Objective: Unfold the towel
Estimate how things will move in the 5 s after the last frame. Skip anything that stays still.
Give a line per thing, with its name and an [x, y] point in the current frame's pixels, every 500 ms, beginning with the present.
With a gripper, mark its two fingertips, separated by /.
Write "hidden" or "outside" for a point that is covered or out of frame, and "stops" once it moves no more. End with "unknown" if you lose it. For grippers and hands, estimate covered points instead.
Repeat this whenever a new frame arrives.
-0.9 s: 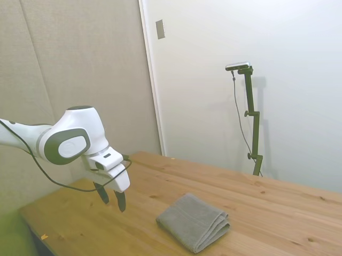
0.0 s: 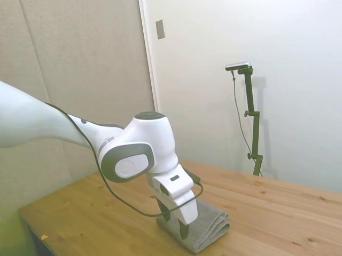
gray towel: [193, 222] [193, 222] [193, 222] [193, 222] [193, 222] [193, 222] [190, 217] [186, 210] [182, 203] [180, 205] [179, 209]
gripper: [186, 238]/[171, 220] outside/[189, 237] [202, 255]/[184, 233] outside/[182, 232] [201, 255]/[185, 235] [197, 249]/[190, 240] [195, 239]/[194, 238] [189, 209]/[189, 209] [158, 172]/[158, 171] [144, 184]/[144, 184] [146, 186]/[142, 184]

